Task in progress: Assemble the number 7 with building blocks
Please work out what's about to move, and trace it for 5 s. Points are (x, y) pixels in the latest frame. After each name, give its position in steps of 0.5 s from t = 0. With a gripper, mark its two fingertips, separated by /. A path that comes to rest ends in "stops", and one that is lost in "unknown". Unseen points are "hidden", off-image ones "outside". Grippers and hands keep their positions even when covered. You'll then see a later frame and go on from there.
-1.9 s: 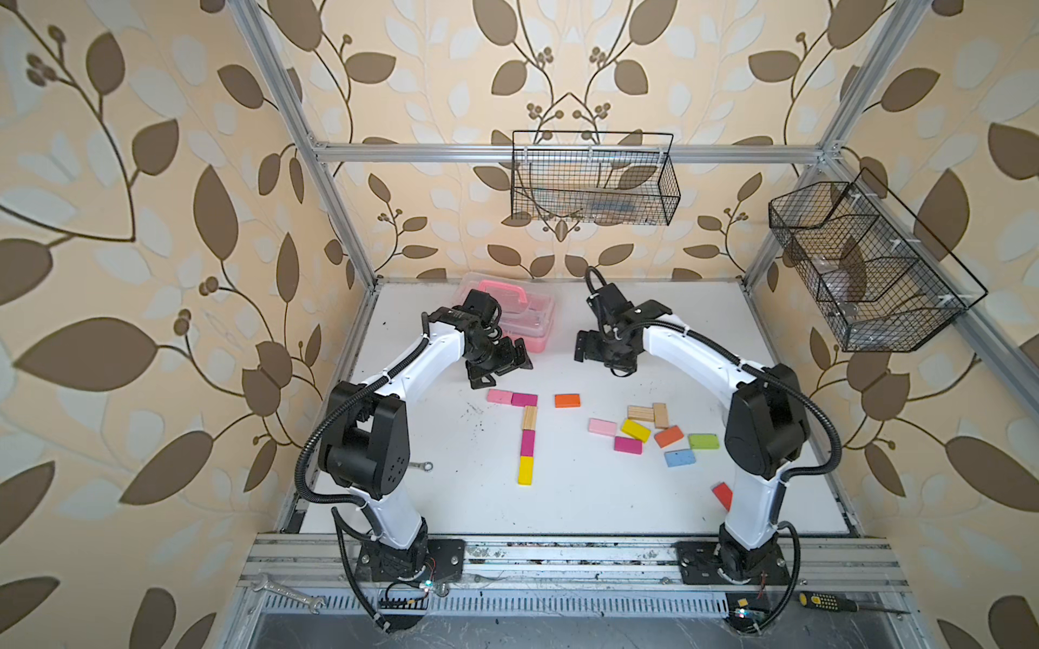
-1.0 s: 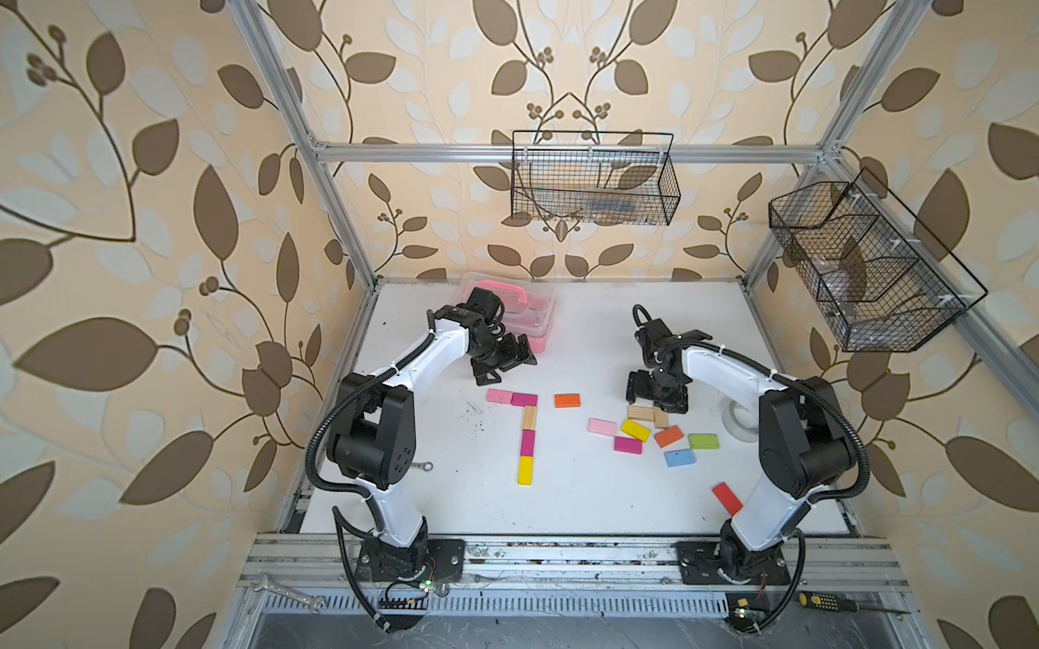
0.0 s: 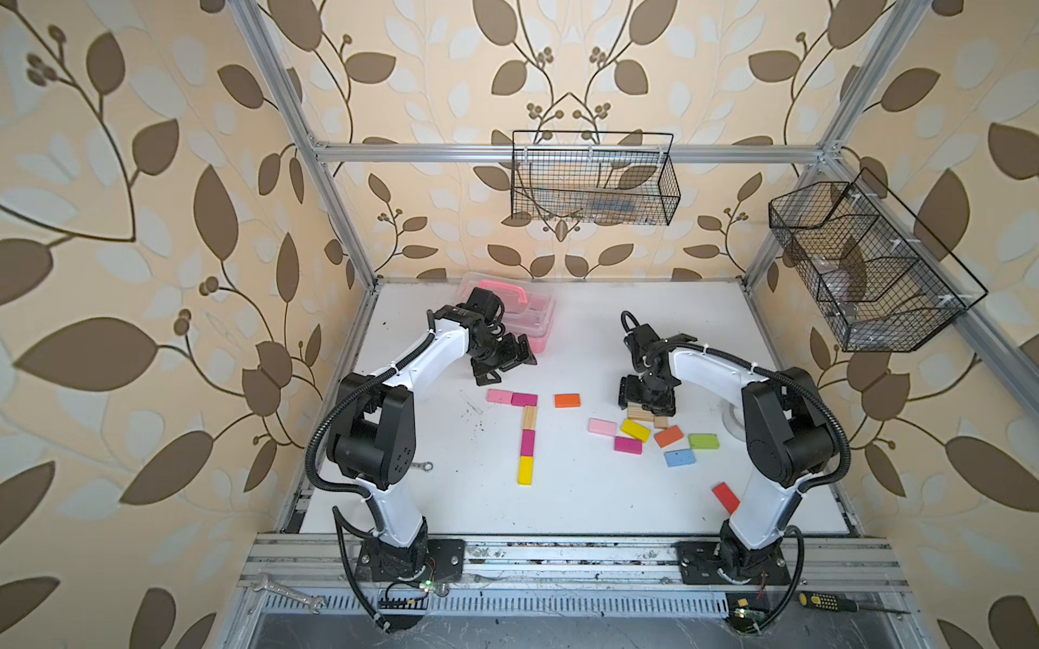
plain wooden block: (640, 412) (636, 411) (625, 405) (599, 393) (596, 398) stops
robot's right gripper: (622, 407)/(654, 414) (615, 412)/(643, 416) (612, 404)/(635, 408) (585, 393)/(607, 396) (582, 394)/(608, 397) (585, 396)/(613, 401) (586, 394)/(619, 414) (582, 391)/(612, 413) (576, 385)/(605, 408) (574, 378)/(602, 401) (571, 365)/(601, 383)

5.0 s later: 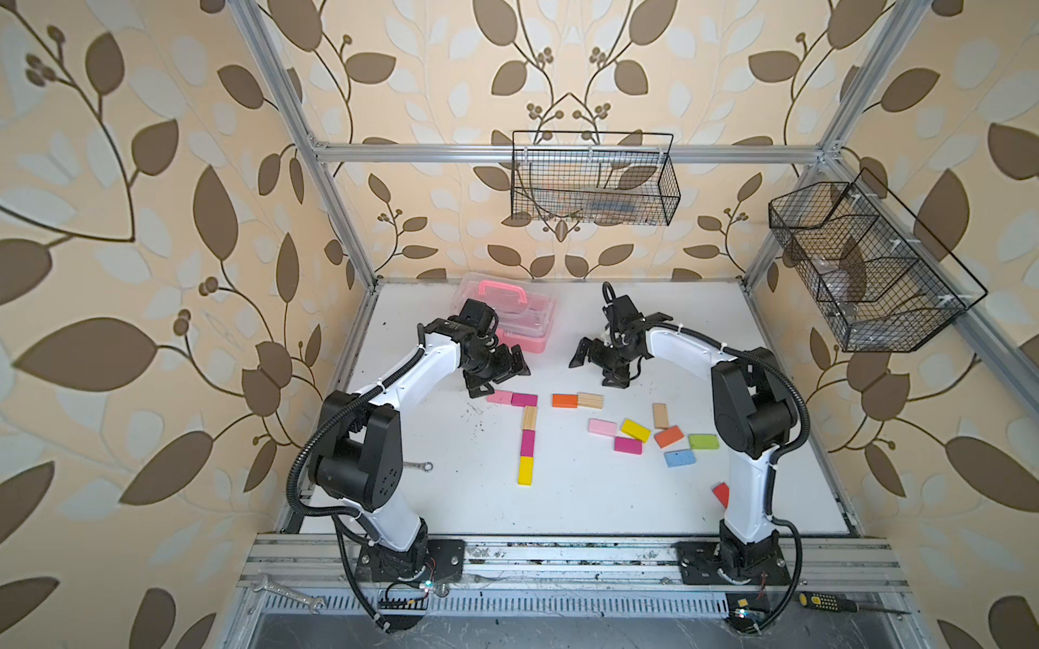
robot's right gripper: (571, 365)/(601, 383) (553, 374)/(584, 388) (550, 377)/(580, 390) (548, 377)/(578, 391) (593, 349)/(620, 369) (627, 385)/(662, 395) (588, 414)/(616, 402) (584, 431)/(610, 415) (590, 434)/(611, 420) (596, 440)/(607, 432) (604, 429)/(615, 429)

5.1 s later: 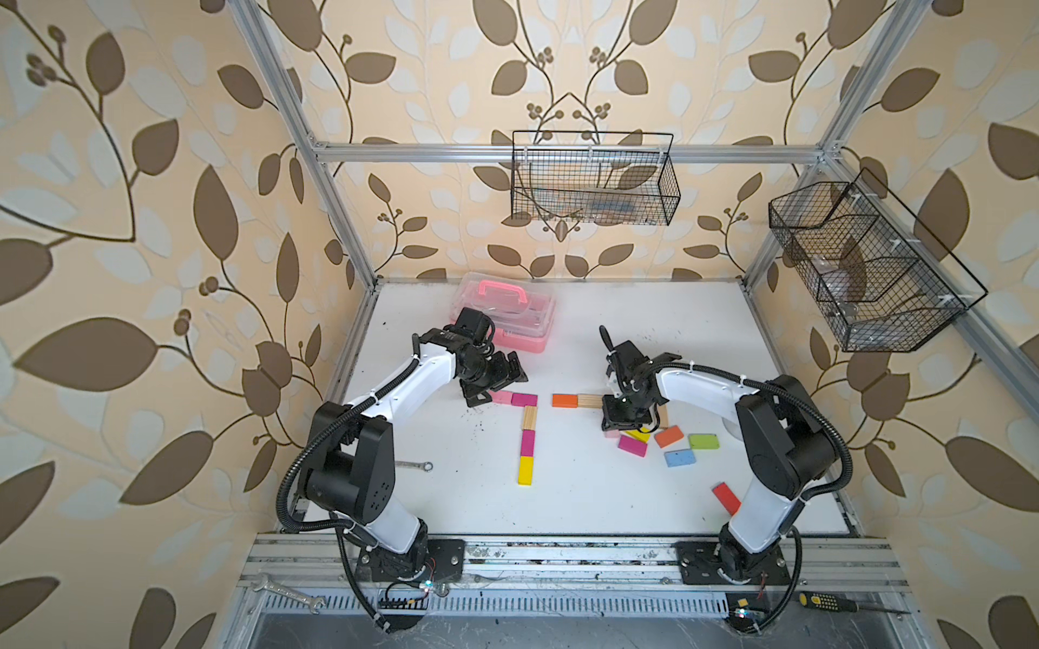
plain wooden block: (661, 415) (661, 415) (661, 415) (661, 415) (661, 415) (661, 415) (657, 412) (638, 393) (629, 405) (622, 424) (615, 444)
robot's right gripper: (604, 428)/(614, 428) (599, 427)/(609, 427) (593, 422)/(609, 424) (597, 412)/(616, 416) (643, 394)/(666, 402) (648, 415)/(668, 421) (654, 413)/(665, 415) (636, 392)/(647, 394) (605, 394)/(615, 394) (600, 452)/(611, 450) (604, 452)/(615, 452)

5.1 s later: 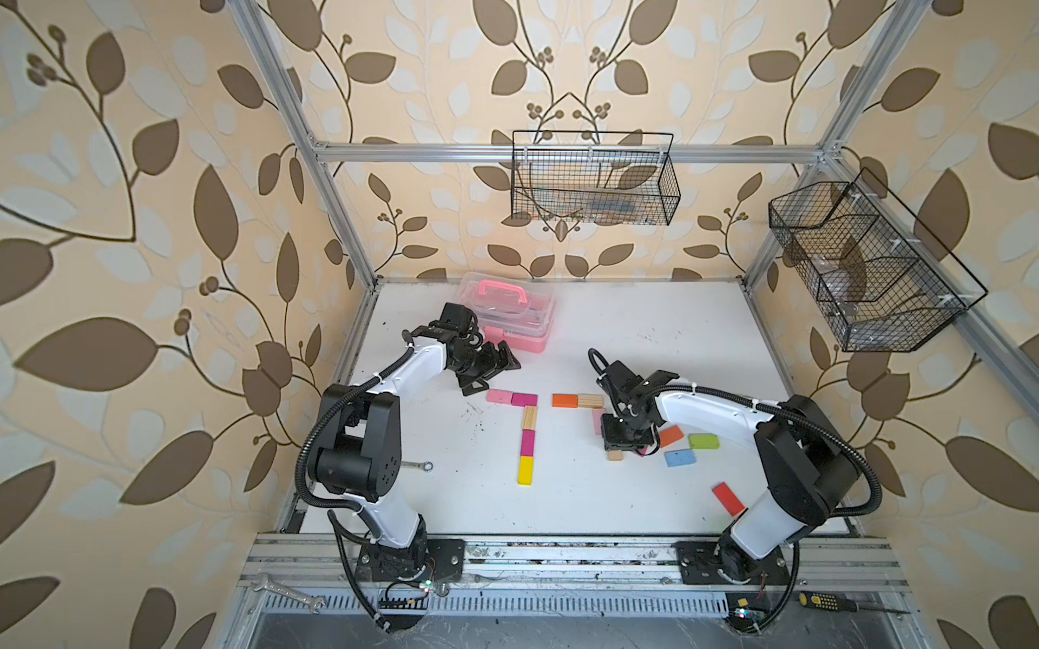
robot's right gripper: (607, 448)/(618, 448) (602, 449)/(612, 448) (598, 447)/(608, 447) (592, 445)/(611, 445) (596, 428)/(615, 432) (590, 427)/(608, 432) (587, 426)/(606, 431) (589, 416)/(614, 425) (579, 467)/(605, 479) (574, 459)/(602, 469) (570, 455)/(598, 464)

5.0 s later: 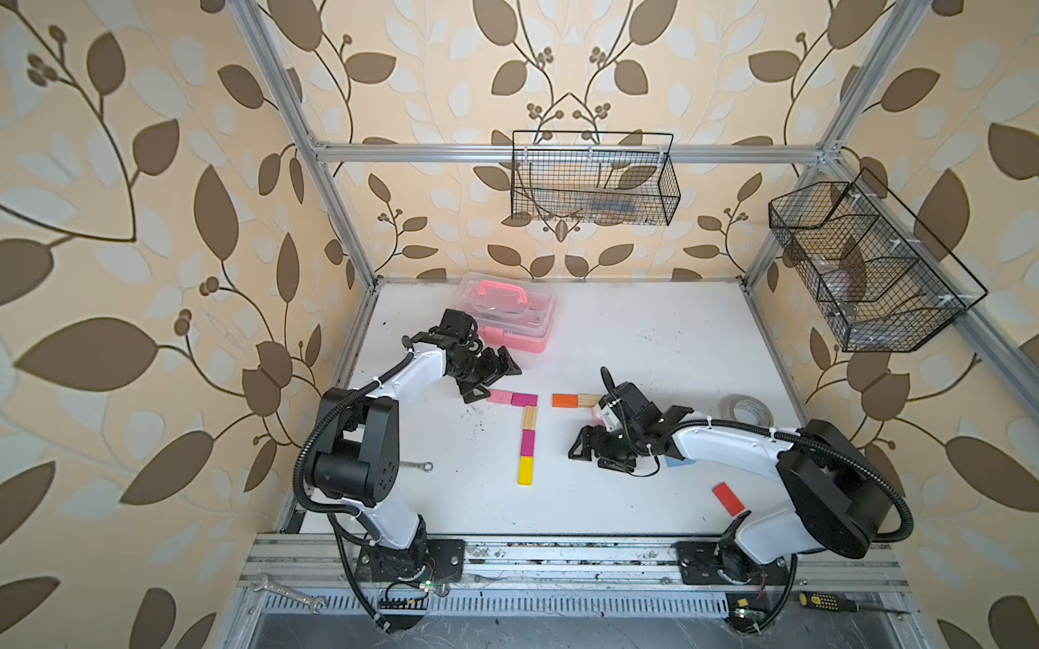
robot's right gripper: (570, 455)/(598, 464) (569, 456)/(597, 464) (589, 363)/(615, 377) (598, 376)/(625, 387) (651, 426)/(683, 438) (661, 419)/(687, 437) (657, 428)/(680, 445) (659, 433)/(672, 441) (660, 433)/(670, 439) (661, 431)/(671, 437) (649, 422)/(660, 426)

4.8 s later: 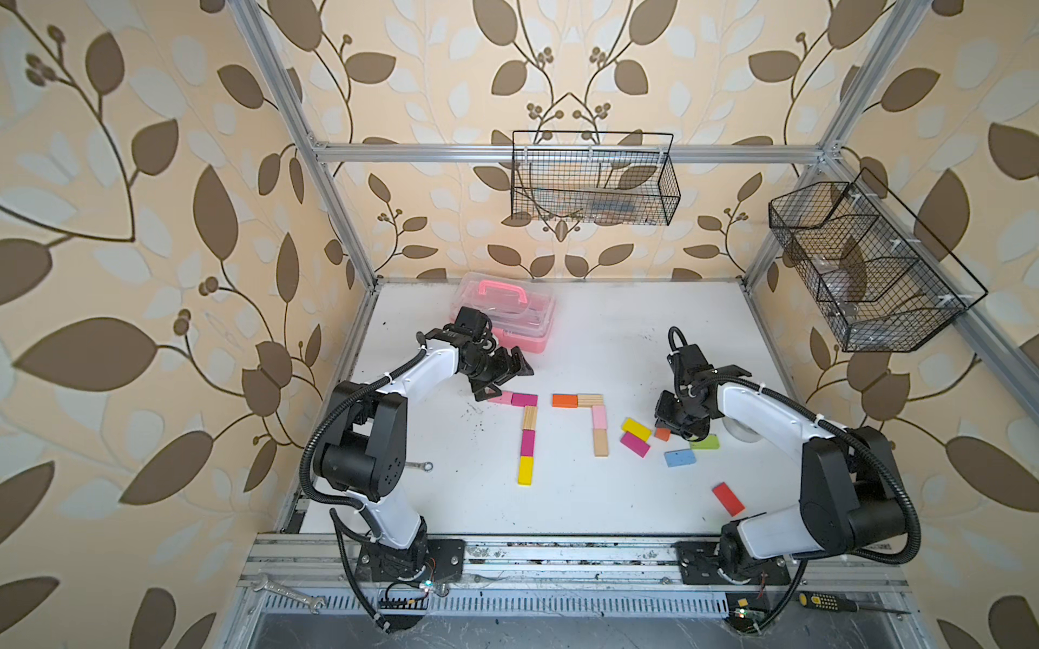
orange block: (666, 428) (633, 440) (613, 465) (606, 478) stops
robot's right gripper: (658, 424)/(668, 430) (625, 435)/(636, 437) (599, 473)/(610, 473) (598, 478)/(609, 478) (594, 479)/(611, 480) (592, 478)/(615, 480) (584, 468)/(624, 468) (590, 466)/(613, 425) (604, 492)/(607, 444) (605, 504)/(603, 456) (606, 494)/(606, 448)

